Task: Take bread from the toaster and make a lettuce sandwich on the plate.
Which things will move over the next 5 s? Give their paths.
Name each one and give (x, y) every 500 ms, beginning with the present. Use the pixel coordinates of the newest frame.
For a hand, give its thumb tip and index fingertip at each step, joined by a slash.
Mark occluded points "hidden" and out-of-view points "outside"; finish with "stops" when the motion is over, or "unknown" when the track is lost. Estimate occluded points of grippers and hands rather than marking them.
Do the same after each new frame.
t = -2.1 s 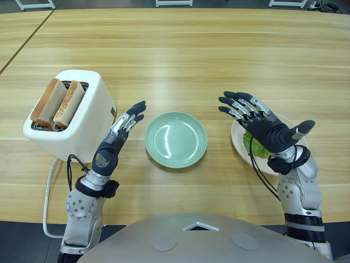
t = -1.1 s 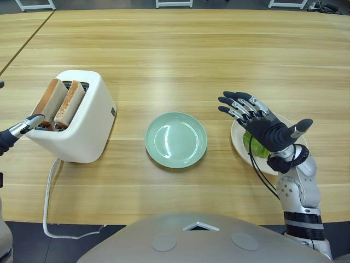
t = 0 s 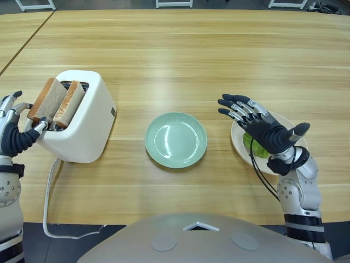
bread slice: (50, 102) (44, 94) (38, 87) (86, 55) (167, 106) (176, 127) (175, 134) (175, 137) stops
green lettuce leaf: (266, 141) (266, 141) (266, 141) (266, 141) (266, 141) (266, 141) (266, 141) (268, 142) (270, 142) (239, 124) (200, 102)
cream plate: (270, 142) (270, 142) (270, 142) (270, 142) (270, 142) (270, 142) (270, 142) (271, 139) (273, 133) stops
left robot hand: (45, 119)/(32, 106) (32, 103)/(20, 89) (18, 87)/(9, 73) (68, 42)/(63, 25) (167, 105)/(168, 94) (184, 134)/(189, 124) (189, 152)/(184, 121) (185, 156)/(175, 114) (171, 149)/(162, 109) (165, 144)/(157, 106) (161, 140)/(153, 102)
right robot hand: (309, 125)/(223, 96) (305, 126)/(221, 97) (302, 127)/(219, 98) (284, 121)/(211, 95) (272, 116)/(202, 93) (273, 116)/(202, 91) (267, 119)/(229, 91) (267, 125)/(255, 104) (274, 132)/(269, 126) (245, 112)/(240, 108) (208, 87)/(200, 80)

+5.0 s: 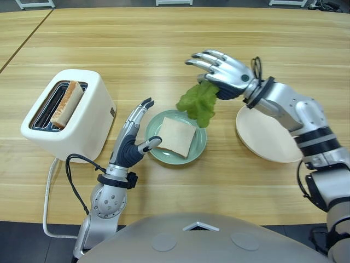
bread slice: (68, 106) (68, 106) (68, 106) (68, 106) (68, 106) (68, 106) (68, 106) (68, 106) (67, 105) (59, 93) (59, 64)
green lettuce leaf: (200, 102) (171, 120) (176, 133) (177, 135) (178, 136) (179, 138) stops
left robot hand: (161, 140)/(153, 102) (159, 138)/(152, 102) (159, 139)/(153, 102) (159, 139)/(154, 103) (160, 139)/(155, 103) (161, 140)/(156, 104) (131, 131)/(121, 101) (100, 122)/(86, 98) (73, 114)/(57, 97) (53, 101)/(44, 86) (39, 57)/(31, 43)
right robot hand: (208, 87)/(200, 80) (176, 105)/(171, 100) (184, 124)/(178, 118) (188, 133)/(177, 118) (192, 142)/(175, 117) (195, 151)/(174, 116) (203, 145)/(186, 109) (211, 140)/(197, 102) (217, 136)/(206, 97) (214, 137)/(205, 98) (214, 134)/(205, 96)

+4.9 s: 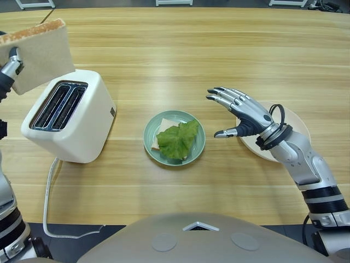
bread slice: (172, 139) (172, 139) (172, 136) (172, 135) (172, 139) (172, 142) (172, 141) (172, 141) (172, 137) (173, 118) (172, 102)
bread slice: (37, 56) (148, 94) (163, 111) (175, 125) (173, 131) (171, 134) (172, 132) (172, 132) (172, 129) (174, 111) (172, 95)
green lettuce leaf: (177, 140) (177, 140) (177, 137) (177, 136) (177, 141) (177, 144) (177, 142) (177, 142) (177, 139) (177, 120) (176, 103)
green plate: (174, 138) (174, 138) (174, 135) (174, 134) (174, 137) (173, 140) (173, 139) (173, 139) (173, 136) (174, 117) (173, 101)
left robot hand: (15, 49)/(4, 35) (138, 88)/(136, 76) (161, 114)/(162, 99) (176, 135)/(178, 117) (160, 136)/(154, 110) (149, 141)/(138, 109) (153, 161)/(149, 132) (146, 180)/(147, 171) (149, 184)/(153, 174) (153, 149)/(156, 140) (153, 132)/(156, 119)
right robot hand: (215, 135)/(207, 97) (208, 130)/(200, 93) (206, 130)/(198, 93) (204, 134)/(194, 98) (199, 158)/(182, 124) (194, 176)/(173, 144) (200, 172)/(183, 142) (219, 173)/(214, 165) (211, 185)/(203, 178) (192, 156)/(188, 149) (197, 134)/(188, 122)

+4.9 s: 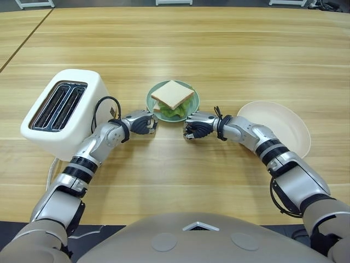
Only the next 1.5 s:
left robot hand: (154, 130)/(156, 121) (150, 140)/(154, 109) (137, 138)/(149, 107) (130, 136)/(146, 105)
right robot hand: (187, 136)/(185, 129) (235, 127)/(203, 91) (249, 119)/(206, 87) (258, 114)/(208, 84)

